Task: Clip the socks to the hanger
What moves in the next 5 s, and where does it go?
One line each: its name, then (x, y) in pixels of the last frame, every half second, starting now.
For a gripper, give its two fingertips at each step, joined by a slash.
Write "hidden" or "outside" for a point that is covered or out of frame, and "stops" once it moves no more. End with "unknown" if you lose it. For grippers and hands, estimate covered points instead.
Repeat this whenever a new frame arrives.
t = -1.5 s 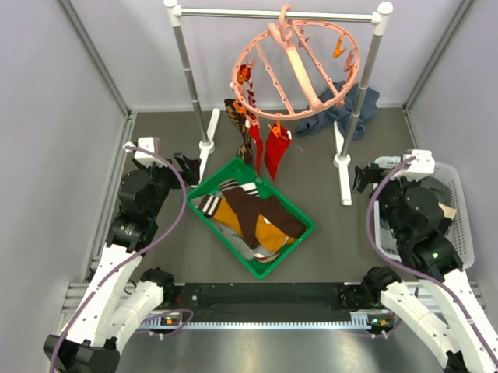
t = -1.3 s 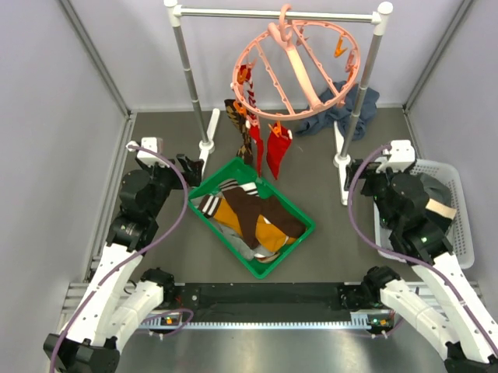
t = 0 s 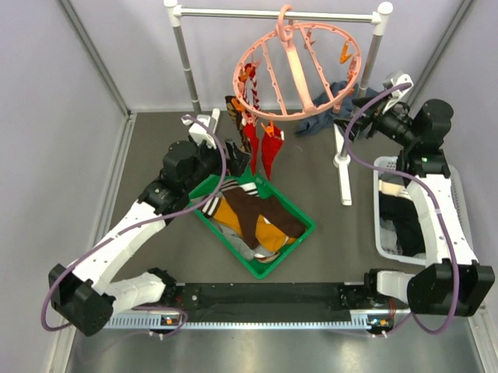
pink round clip hanger: (297, 69) (296, 69) (294, 69) (292, 69) (287, 71) (284, 71) (274, 75) stops
robot's left gripper: (226, 150)/(250, 155) (224, 145)/(250, 146) (220, 140)/(247, 140) (212, 129)/(239, 126) (205, 119)/(232, 115) (205, 110)/(232, 109) (172, 122)/(202, 119) (204, 177)/(229, 168) (225, 184)/(233, 181) (223, 186)/(229, 184) (228, 185)/(228, 185)
robot's right gripper: (334, 118)/(351, 101) (330, 116)/(341, 97) (324, 115)/(332, 98) (321, 113)/(327, 103) (310, 119)/(312, 114) (283, 123)/(286, 120) (275, 128)/(279, 126) stops

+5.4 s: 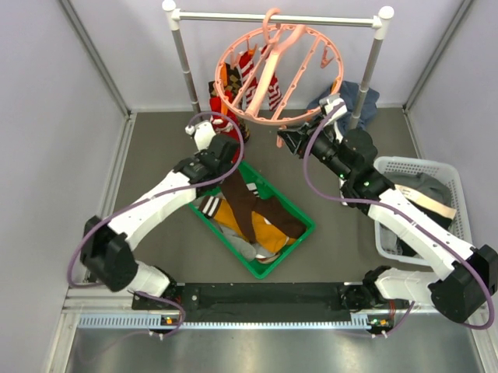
brown sock with striped cuff: (240, 199) (248, 200) (256, 189) (260, 180) (262, 178) (264, 177) (267, 175) (269, 175) (269, 174) (267, 173) (266, 171)
robot's left gripper: (223, 165)/(223, 165) (238, 165)/(238, 165) (263, 160)/(263, 160) (266, 152)/(266, 152) (266, 148)/(266, 148) (269, 148)/(269, 148) (272, 147)/(272, 147) (272, 147)/(272, 147) (271, 144)/(271, 144) (266, 143)/(266, 143) (266, 142)/(266, 142)
robot's right gripper: (279, 131)/(283, 128) (279, 131)/(283, 129) (276, 133)/(279, 131) (273, 133)/(276, 131) (272, 134)/(276, 131) (277, 132)/(281, 130) (276, 131)/(279, 130) (276, 131)/(279, 129) (267, 143)/(281, 135) (282, 158)/(303, 140) (299, 147)/(321, 126)

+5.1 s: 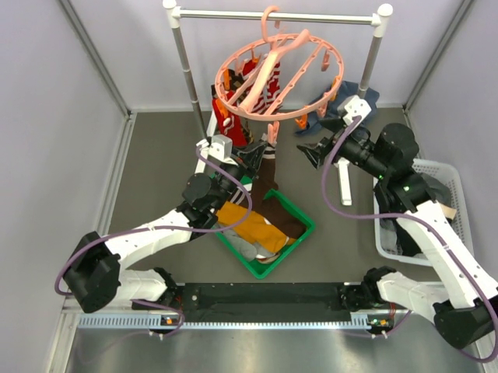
brown sock with striped cuff: (265, 171) (265, 171) (266, 171) (266, 169) (268, 166) (268, 162) (254, 165) stops
robot's left gripper: (266, 142)/(266, 142) (266, 142)/(266, 142) (266, 141)/(266, 141) (266, 141)/(266, 141) (265, 135)/(268, 136) (238, 132)/(264, 135) (203, 149)/(231, 143) (208, 187)/(225, 179) (218, 194)/(229, 187) (227, 195)/(235, 190) (227, 189)/(228, 189)
robot's right gripper: (298, 143)/(319, 121) (293, 130)/(311, 110) (292, 125)/(307, 109) (295, 119)/(304, 110) (295, 118)/(300, 114) (284, 124)/(289, 123) (265, 131)/(270, 130) (266, 130)/(271, 128) stops

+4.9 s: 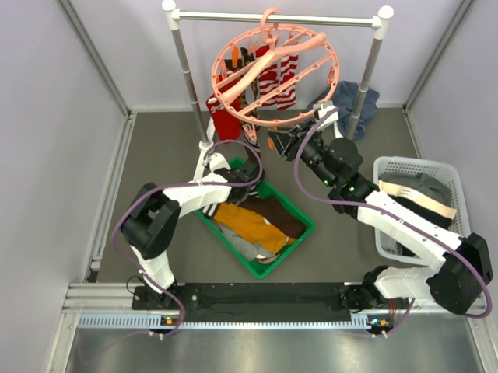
brown sock with striped cuff: (274, 211) (258, 200) (252, 198) (252, 198) (252, 198) (252, 198) (242, 194) (231, 186) (249, 184) (265, 190) (267, 184)
robot's left gripper: (229, 193)/(229, 192) (217, 172)/(217, 172) (217, 185)/(219, 184) (210, 181)/(219, 177) (211, 188)/(216, 186) (211, 191)/(211, 191) (209, 176)/(209, 176) (215, 160)/(215, 160) (246, 167)/(246, 167) (265, 164)/(265, 164) (266, 157)/(266, 157)

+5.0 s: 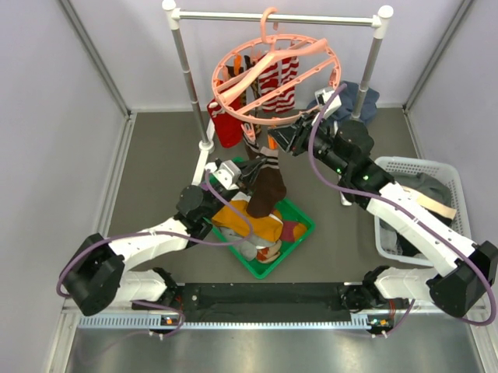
brown sock with striped cuff: (267, 184) (267, 176) (267, 176) (265, 175) (265, 172) (263, 169) stops
robot's left gripper: (266, 158)/(266, 158) (265, 155)/(265, 155) (264, 154)/(264, 154) (264, 151)/(264, 151) (263, 147)/(263, 147) (259, 144)/(259, 144) stops
robot's right gripper: (270, 129)/(274, 127) (268, 129)/(272, 128) (267, 130)/(270, 128) (266, 129)/(269, 129) (264, 130)/(269, 129) (272, 151)/(291, 138) (287, 152)/(308, 132) (282, 136)/(303, 116) (280, 126)/(301, 110) (285, 121)/(298, 112) (292, 116)/(293, 116)

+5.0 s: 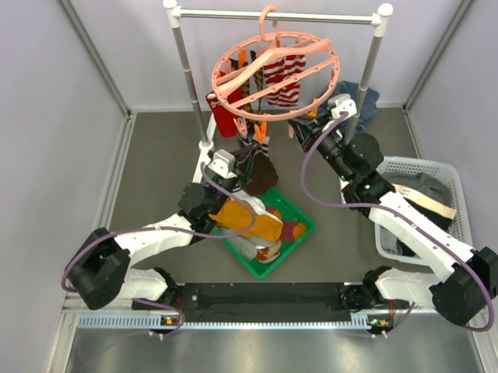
mustard sock with striped cuff: (242, 219) (242, 219) (242, 219) (242, 219) (242, 219) (242, 219) (242, 219) (242, 219) (242, 219) (241, 216) (235, 210)
robot's left gripper: (258, 143)/(258, 143) (242, 137)/(262, 146) (200, 159)/(224, 152) (200, 192)/(215, 184) (229, 176)/(242, 169) (209, 188)/(221, 180) (205, 205)/(214, 199) (203, 204)/(211, 198) (205, 206)/(208, 204) (204, 197)/(205, 196) (205, 186)/(206, 185)

